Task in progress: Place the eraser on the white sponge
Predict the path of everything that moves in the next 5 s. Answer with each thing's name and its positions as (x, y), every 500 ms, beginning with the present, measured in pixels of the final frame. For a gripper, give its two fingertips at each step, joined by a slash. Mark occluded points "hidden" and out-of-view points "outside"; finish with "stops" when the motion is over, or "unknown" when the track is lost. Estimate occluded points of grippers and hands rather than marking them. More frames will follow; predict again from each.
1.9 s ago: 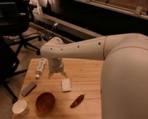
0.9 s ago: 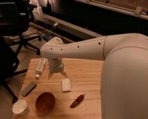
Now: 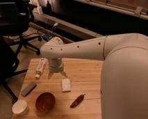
robot's right gripper: (51, 79)/(67, 77) (51, 79)/(67, 77) (41, 80)/(58, 78) (28, 84)/(46, 82) (20, 87)/(38, 85) (18, 89)/(34, 86) (18, 89)/(34, 86) (18, 89)/(34, 86) (19, 87)/(35, 85) (21, 85)/(37, 83) (21, 85)/(37, 83)

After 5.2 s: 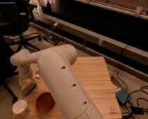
grey rectangular eraser: (29, 89) (29, 89) (28, 90) (28, 90) (30, 87) (35, 85) (43, 80) (52, 81) (58, 82) (61, 84) (63, 84)
robot's right gripper: (22, 86)/(37, 84) (25, 87)/(39, 86) (29, 87)/(37, 87) (31, 87)/(32, 87) (33, 83)/(34, 83) (39, 81)/(40, 81) (46, 77)/(47, 77) (56, 77)/(57, 77) (62, 79)/(63, 79) (61, 80)/(67, 80) (60, 80)/(74, 81)

